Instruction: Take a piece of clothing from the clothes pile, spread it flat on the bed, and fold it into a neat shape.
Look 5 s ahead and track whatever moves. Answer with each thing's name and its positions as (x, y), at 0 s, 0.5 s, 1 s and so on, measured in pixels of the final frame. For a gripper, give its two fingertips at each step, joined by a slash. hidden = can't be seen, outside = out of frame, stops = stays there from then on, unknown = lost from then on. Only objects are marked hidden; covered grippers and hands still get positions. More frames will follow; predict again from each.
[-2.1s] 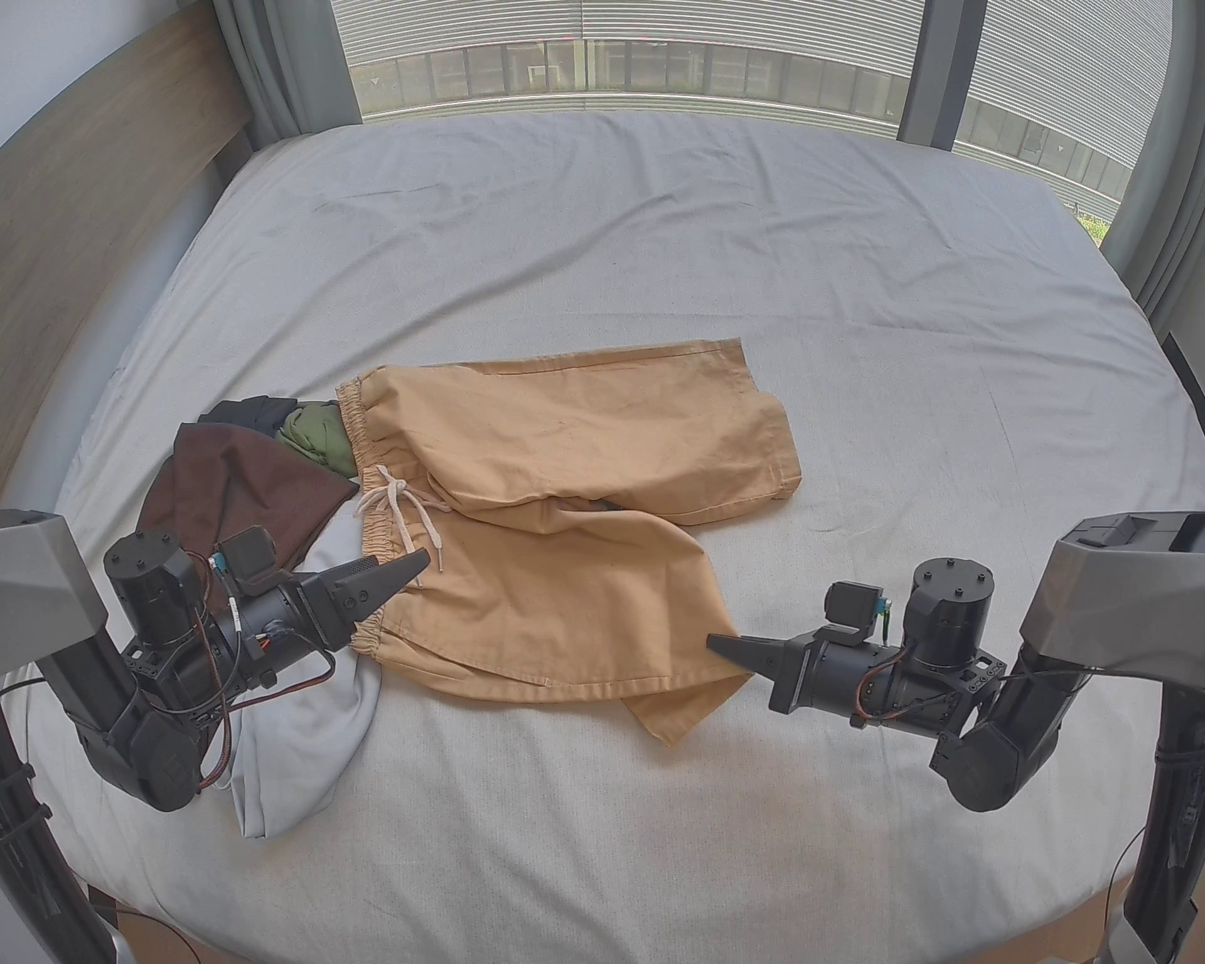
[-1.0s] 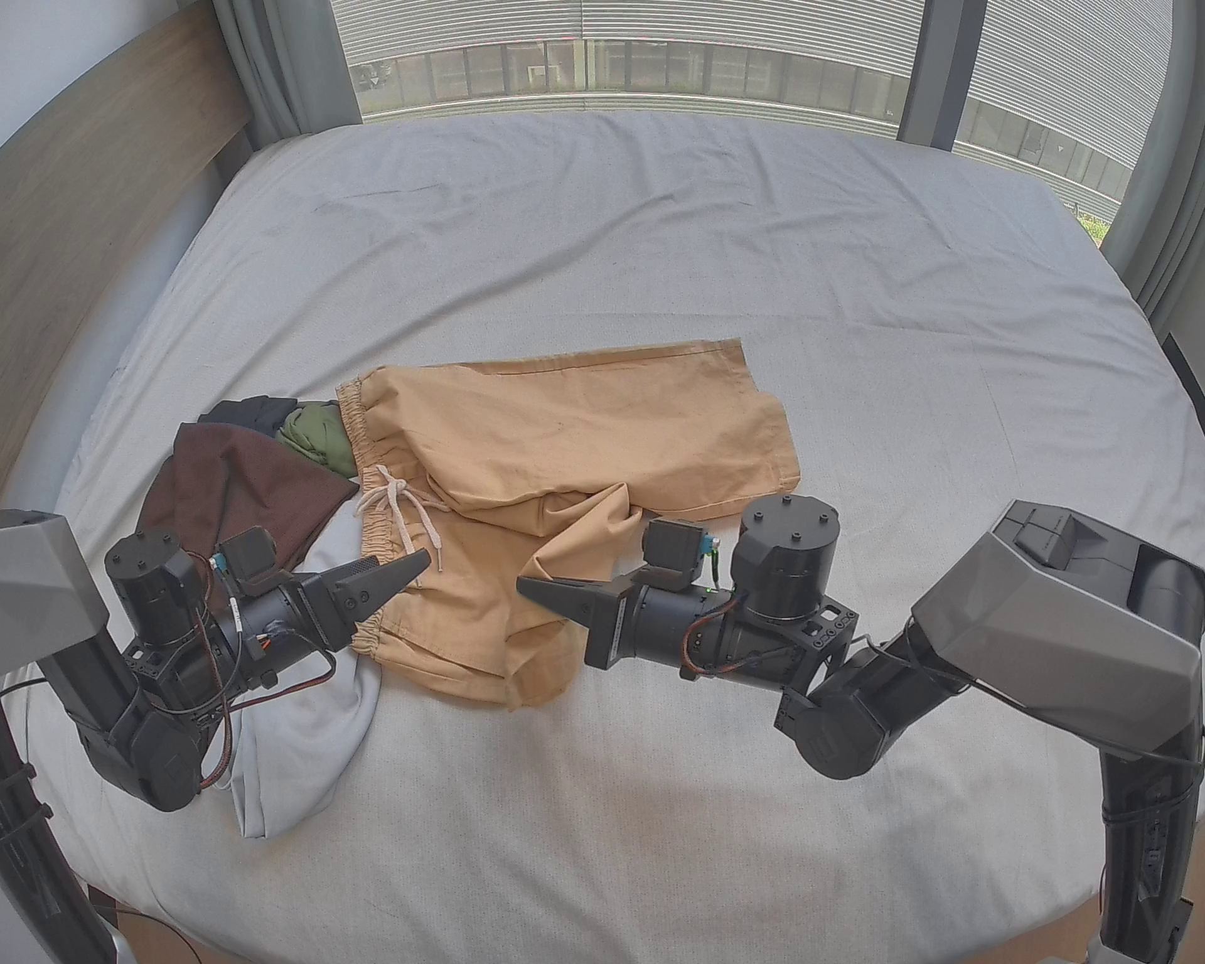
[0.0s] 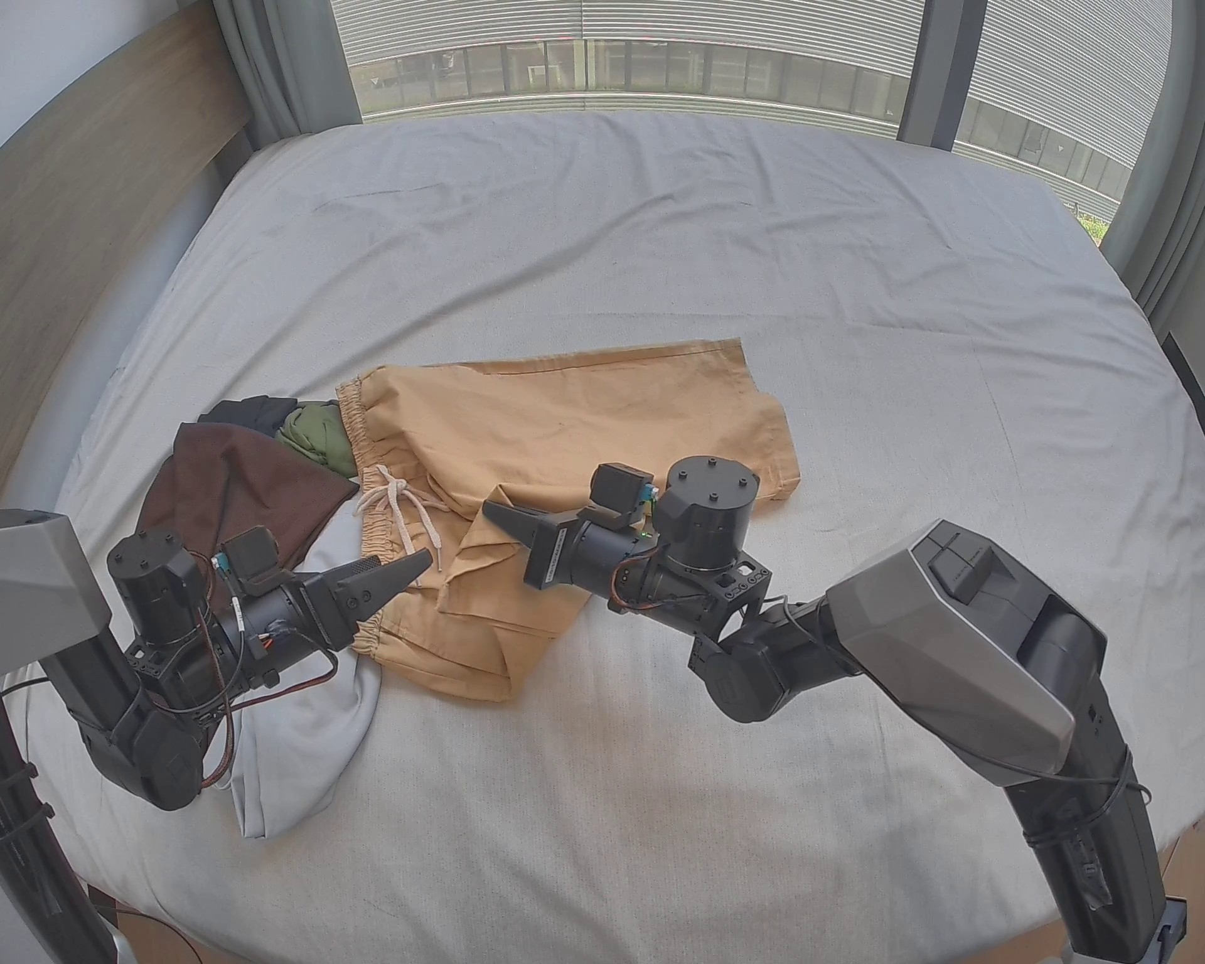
robot's right gripper: (488, 499)/(491, 499) (496, 478)/(499, 478) (485, 482)/(495, 481) (478, 479)/(551, 478) (538, 544)/(613, 537) (550, 600)/(624, 589) (525, 591)/(598, 582) (594, 548)/(664, 550) (573, 533)/(644, 535) (597, 550)/(601, 550) (619, 531)/(622, 531)

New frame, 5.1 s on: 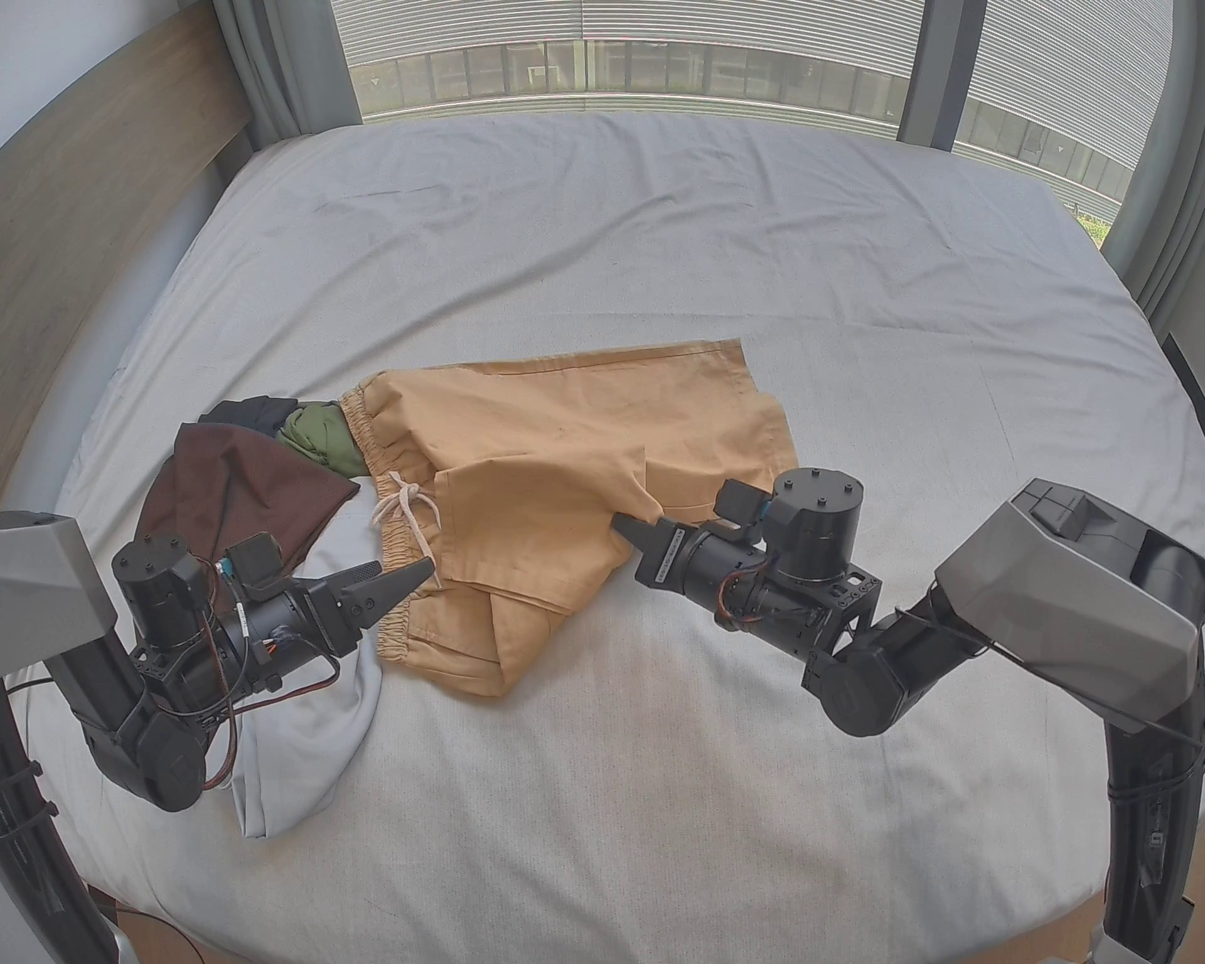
robot's right gripper: (618, 514)/(622, 515) (612, 500)/(616, 501) (599, 537)/(608, 539) (548, 580)/(618, 589) (512, 562)/(583, 568) (483, 577)/(559, 585) (489, 542)/(563, 555) (567, 559)/(638, 568) (572, 591)/(642, 595) (552, 651)/(627, 624) (550, 629)/(623, 604)

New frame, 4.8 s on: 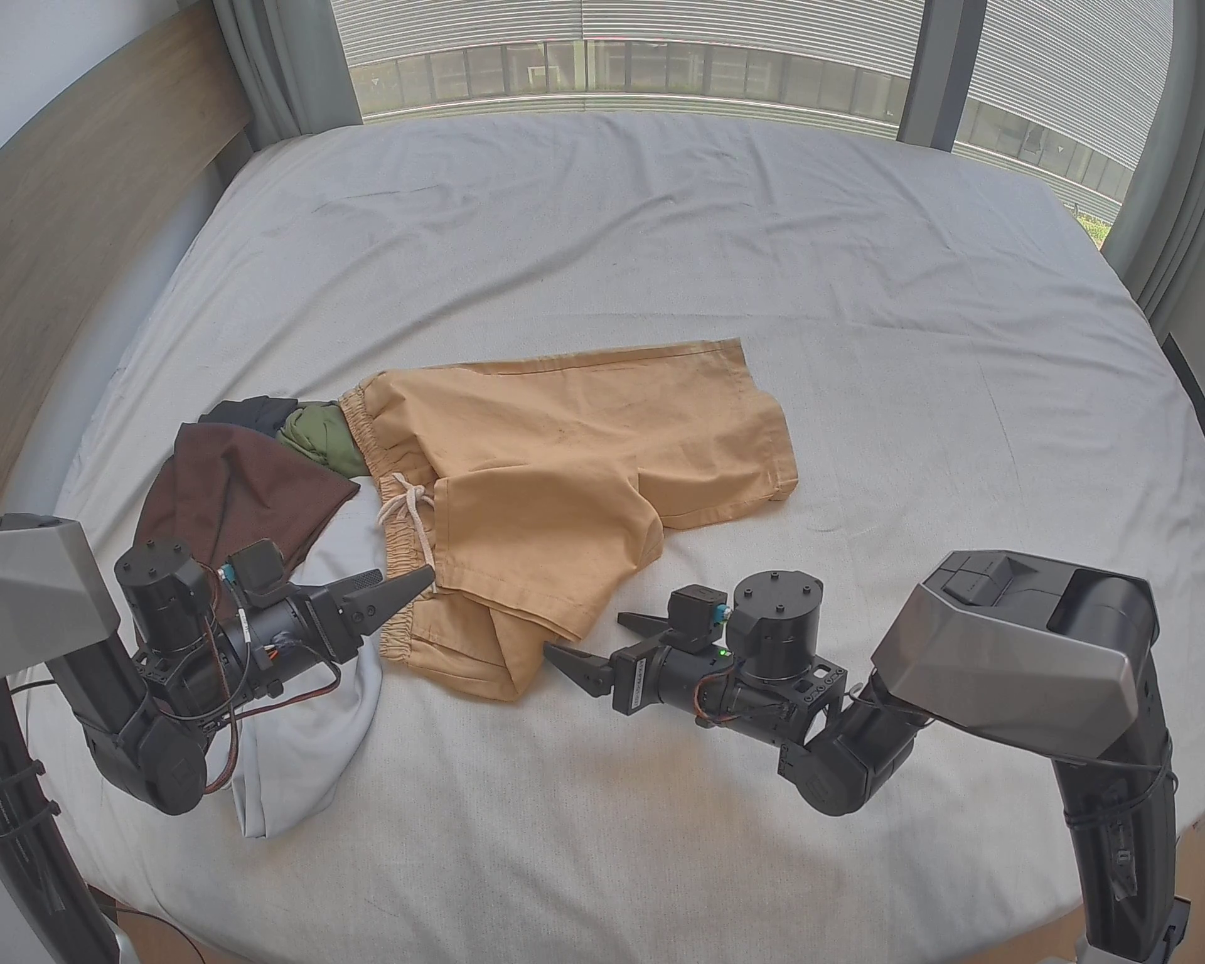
tan drawstring shorts: (554, 493) (555, 495) (557, 497) (567, 505) (574, 514) stops
robot's right gripper: (549, 640)/(622, 613) (581, 620)/(601, 613) (598, 623)/(602, 622) (673, 612)/(677, 611) (742, 605)/(746, 604) (728, 625)/(768, 612) (763, 587)/(828, 588) (764, 582)/(818, 602) (757, 561)/(789, 615) (762, 533)/(779, 602) (776, 570)/(777, 573)

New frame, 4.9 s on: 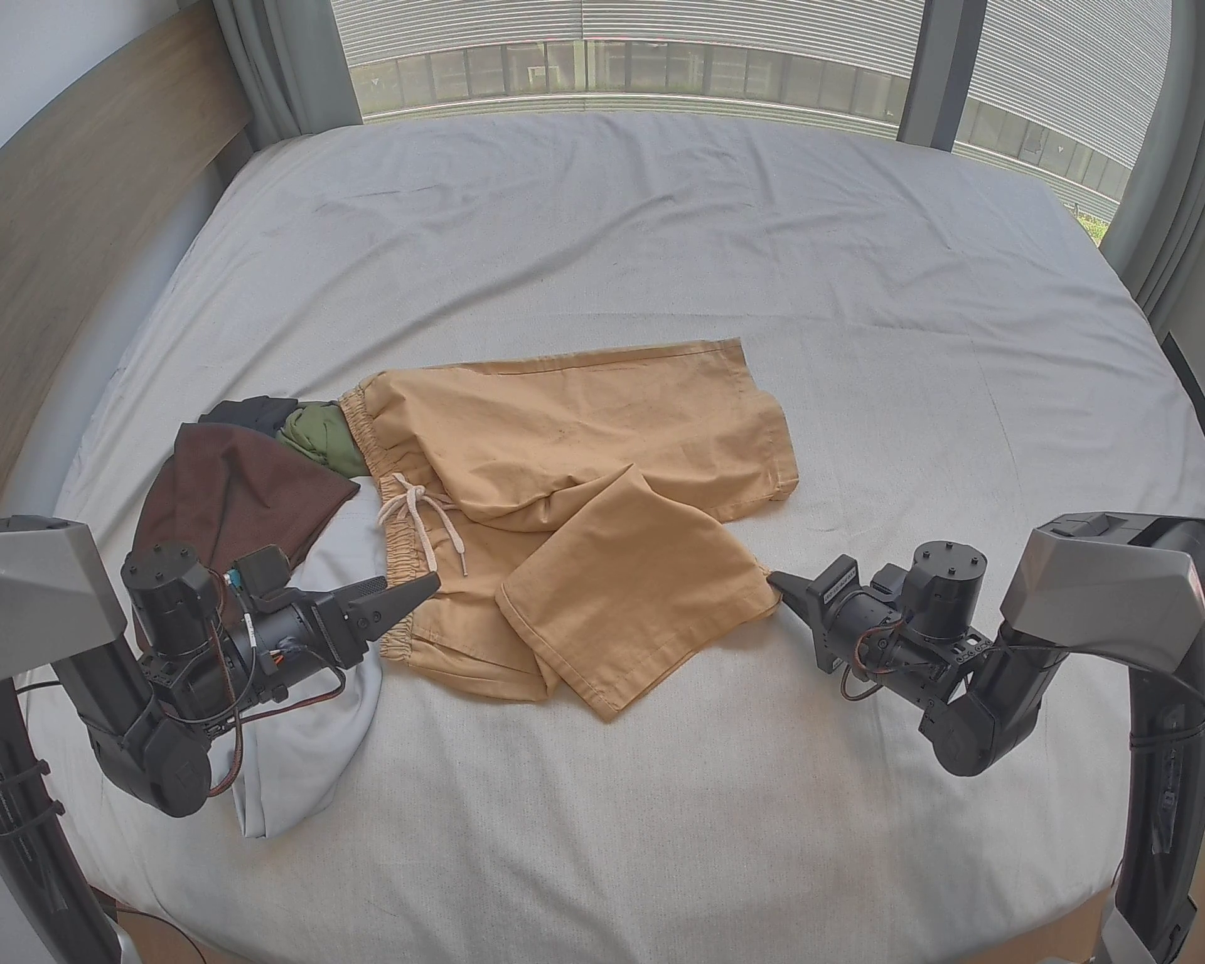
tan drawstring shorts: (576, 514) (583, 514) (586, 512) (586, 512) (586, 512) (586, 512) (586, 512) (587, 513) (595, 520) (603, 529) (604, 529)
robot's left gripper: (383, 579)/(434, 580) (383, 579)/(434, 580) (383, 581)/(433, 581) (383, 581)/(433, 581) (382, 580)/(433, 581) (380, 575)/(430, 575) (379, 572)/(429, 572) (378, 571)/(428, 571) (379, 587)/(429, 586) (379, 617)/(429, 614) (380, 641)/(429, 636)
robot's right gripper: (773, 572)/(774, 575) (809, 532)/(810, 535) (806, 509)/(807, 513) (766, 541)/(799, 589) (671, 634)/(719, 669) (633, 676)/(685, 704) (645, 646)/(686, 671) (685, 653)/(688, 654) (759, 645)/(761, 647) (815, 661)/(817, 663) (817, 659)/(819, 660)

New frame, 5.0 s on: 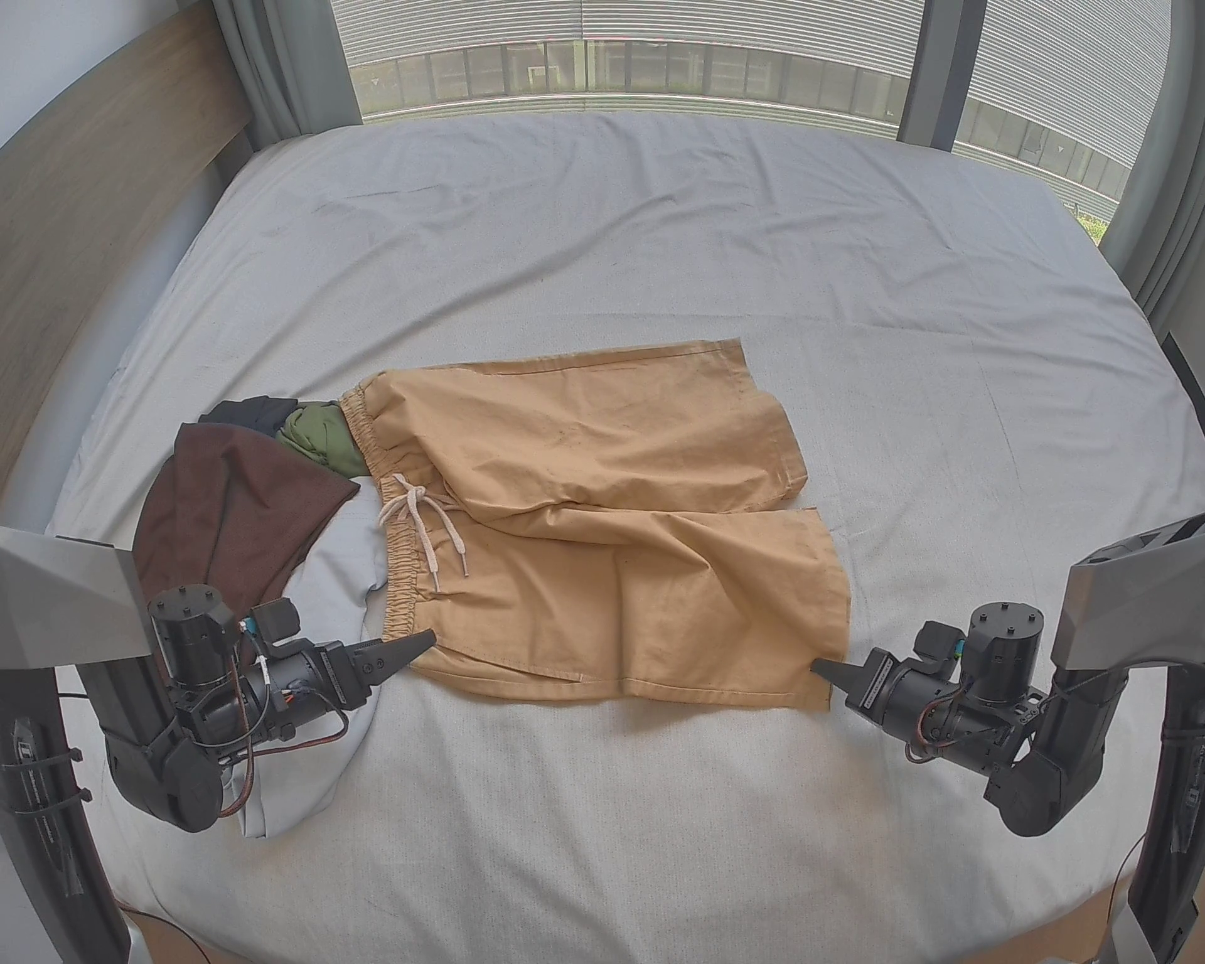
tan drawstring shorts: (604, 529) (604, 531) (604, 531) (604, 531) (602, 531) (602, 531) (602, 531) (596, 535) (595, 537) (594, 538) (591, 552)
robot's left gripper: (380, 641)/(429, 636) (374, 648)/(422, 641) (386, 652)/(434, 645) (409, 649)/(413, 648) (402, 642)/(406, 642) (402, 640)/(405, 639) (402, 640)/(405, 639) (393, 649)/(396, 648) (390, 645)/(393, 645) (389, 646)/(392, 646) (370, 666)/(373, 666)
robot's right gripper: (817, 659)/(819, 660) (803, 617)/(847, 651) (803, 613)/(851, 641) (806, 613)/(853, 642) (795, 680)/(848, 695) (770, 693)/(825, 708) (799, 696)/(802, 697) (802, 703)/(808, 704) (779, 682)/(830, 698) (805, 693)/(808, 694) (818, 692)/(821, 693)

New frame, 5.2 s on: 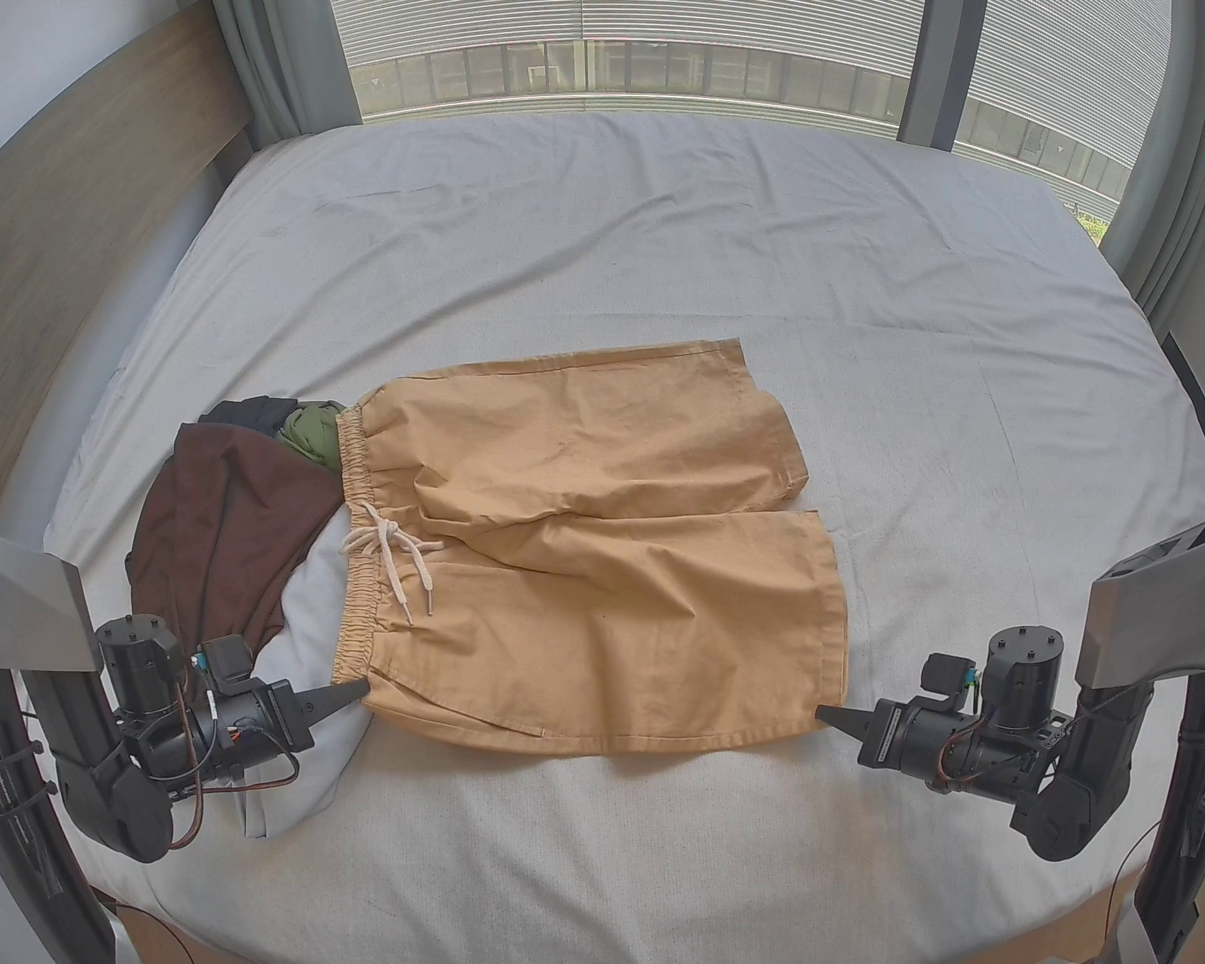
tan drawstring shorts: (589, 559) (589, 580) (589, 594) (589, 586) (586, 562) (584, 536) (584, 516) (585, 503) (584, 499) (584, 488) (584, 475)
robot's left gripper: (363, 685)/(365, 685) (358, 740)/(361, 740) (354, 763)/(357, 764) (355, 715)/(358, 716) (350, 633)/(353, 633) (341, 590)/(343, 590) (334, 567)/(337, 566) (329, 566)/(332, 565) (315, 572)/(318, 571) (309, 538)/(312, 536) (317, 498)/(320, 496)
robot's right gripper: (821, 704)/(824, 705) (827, 743)/(830, 743) (832, 774)/(835, 773) (828, 711)/(830, 711) (835, 624)/(837, 624) (836, 550)/(838, 550) (842, 482)/(844, 483) (847, 453)/(849, 454) (854, 446)/(856, 448) (854, 415)/(857, 417) (845, 346)/(847, 348)

